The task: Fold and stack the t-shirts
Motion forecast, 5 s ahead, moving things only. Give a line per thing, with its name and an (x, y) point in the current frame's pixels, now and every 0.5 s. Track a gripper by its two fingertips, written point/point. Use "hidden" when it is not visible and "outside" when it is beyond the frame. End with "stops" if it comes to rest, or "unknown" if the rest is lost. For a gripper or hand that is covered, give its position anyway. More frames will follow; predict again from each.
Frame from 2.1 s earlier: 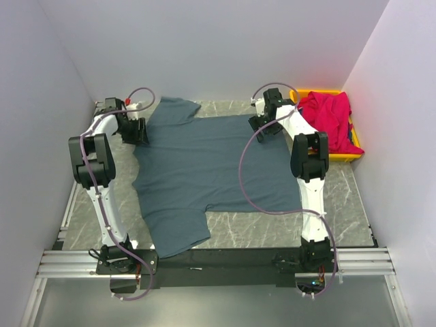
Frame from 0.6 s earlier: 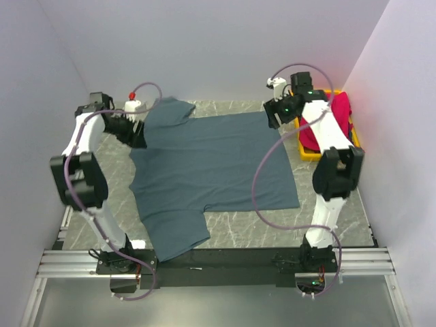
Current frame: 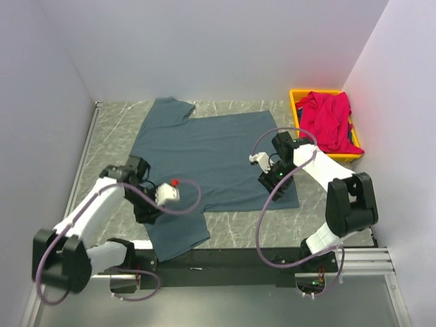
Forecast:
blue-grey t-shirt: (202, 169) (202, 169) (202, 169) (202, 169) (202, 169) (202, 169) (202, 169) (202, 168) (203, 165) (204, 159) (204, 152)
robot's left gripper: (154, 211)/(154, 223) (164, 227)/(158, 243) (170, 244)/(162, 262) (172, 249)/(166, 265) (169, 249)/(164, 266) (166, 251)/(165, 254) (167, 249)/(167, 249) (166, 248)/(166, 248) (172, 223)/(172, 223) (158, 187)/(158, 187) (151, 157)/(151, 157)
robot's right gripper: (274, 200)/(279, 192) (285, 209)/(290, 200) (291, 206)/(295, 197) (292, 204)/(297, 195) (292, 204)/(297, 194) (291, 205)/(297, 194) (290, 205)/(295, 193) (292, 210)/(295, 201) (294, 202)/(294, 202) (293, 186)/(293, 186) (290, 169)/(290, 169)

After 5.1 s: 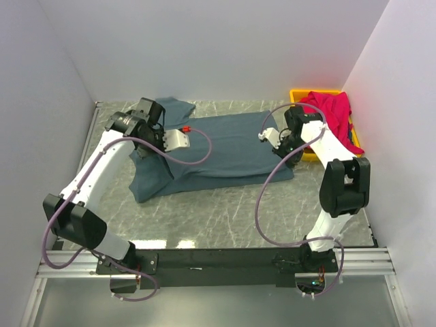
blue-grey t-shirt: (204, 151) (204, 149) (204, 148) (204, 148) (204, 148) (204, 148) (204, 148) (205, 159) (206, 164) stops
robot's left gripper: (150, 153)/(150, 153) (155, 139)/(155, 139) (156, 134)/(156, 134) (156, 133)/(156, 133) (143, 120)/(148, 128) (135, 163)/(144, 166) (141, 184)/(144, 185) (136, 199)/(136, 199) (141, 165)/(147, 170) (168, 173)/(172, 178) (172, 178)/(177, 183)
robot's right gripper: (290, 167)/(290, 167) (289, 161)/(289, 161) (288, 158)/(288, 158) (287, 156)/(287, 156) (284, 153)/(292, 145) (280, 167)/(290, 163) (284, 176)/(289, 174) (292, 190)/(292, 190) (286, 179)/(296, 175) (282, 179)/(292, 176) (282, 179)/(292, 176)

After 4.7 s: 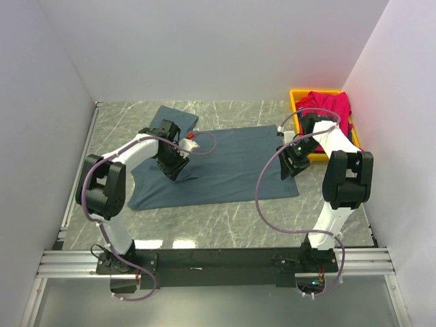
robot's left gripper: (171, 175)/(175, 180) (174, 182)/(175, 182) (184, 161)/(184, 161) (193, 151)/(197, 158) (152, 163)/(157, 167) (140, 198)/(144, 199) (131, 177)/(138, 180) (135, 124)/(145, 125) (149, 118)/(160, 119) (152, 114)/(163, 117) (159, 113)/(165, 115)
robot's right gripper: (282, 179)/(291, 176) (283, 179)/(292, 176) (284, 181)/(293, 179) (283, 182)/(292, 179) (278, 188)/(285, 185) (278, 200)/(285, 195) (270, 187)/(279, 182) (268, 138)/(280, 135) (266, 129)/(279, 128) stops

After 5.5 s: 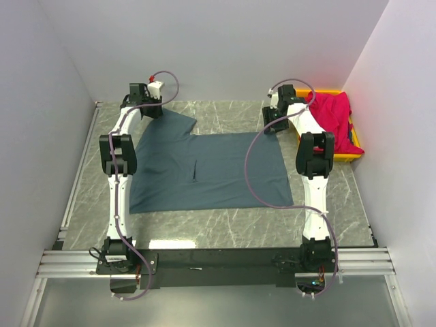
blue-grey t-shirt: (201, 170) (201, 170) (202, 170) (204, 170) (205, 173) (206, 179) (206, 182) stops
robot's left gripper: (161, 114)/(163, 114) (162, 116)/(162, 116) (157, 103)/(157, 103) (148, 121)/(148, 121) (144, 132)/(144, 132) (139, 153)/(139, 153) (140, 168)/(140, 168) (138, 169)/(138, 169) (138, 178)/(138, 178) (139, 194)/(139, 194) (139, 184)/(144, 190)
robot's right gripper: (265, 133)/(275, 132) (269, 133)/(269, 133) (270, 128)/(270, 128) (274, 133)/(274, 133) (275, 140)/(275, 140) (279, 150)/(279, 150) (278, 163)/(278, 163) (279, 163)/(279, 163) (279, 168)/(279, 168) (280, 171)/(281, 171) (277, 162)/(285, 159)

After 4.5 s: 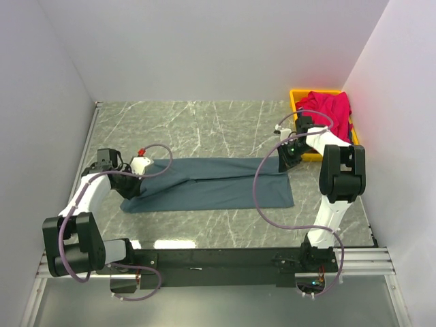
robot's left gripper: (139, 194)/(139, 194) (139, 183)/(144, 190) (138, 178)/(145, 183) (134, 187)/(142, 190) (134, 190)/(142, 193) (135, 190)/(142, 193) (135, 190)/(142, 193) (135, 191)/(141, 193) (136, 190)/(136, 190) (137, 183)/(137, 183) (141, 174)/(141, 174)
robot's right gripper: (280, 171)/(281, 171) (277, 162)/(285, 159) (256, 162)/(261, 160) (185, 156)/(191, 153) (162, 167)/(170, 165) (162, 170)/(168, 167) (163, 173)/(170, 170) (165, 174)/(170, 172) (171, 180)/(171, 180) (173, 177)/(173, 177) (184, 171)/(184, 171)

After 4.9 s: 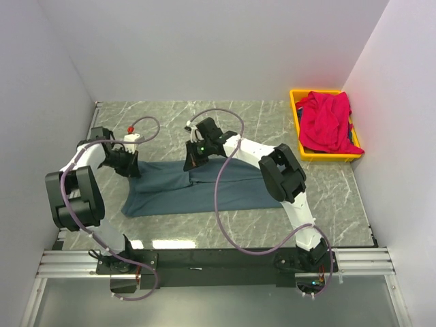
blue-grey t-shirt: (207, 186) (207, 186) (207, 186) (207, 182) (200, 189) (200, 189) (201, 187) (206, 181) (206, 181) (204, 176) (200, 169)
robot's left gripper: (140, 176)/(140, 176) (139, 171)/(144, 173) (148, 175)/(151, 176) (148, 180)/(149, 180) (164, 127)/(168, 128) (162, 149)/(162, 149) (168, 148)/(168, 148) (196, 129)/(197, 130) (186, 131)/(187, 132) (185, 153)/(186, 153) (182, 140)/(184, 140)
robot's right gripper: (184, 170)/(184, 170) (183, 175)/(189, 174) (224, 154)/(232, 152) (251, 178)/(257, 176) (228, 205)/(233, 202) (233, 189)/(235, 187) (228, 209)/(228, 208) (217, 193)/(218, 192) (212, 150)/(215, 150) (207, 155)/(210, 155) (208, 136)/(211, 137)

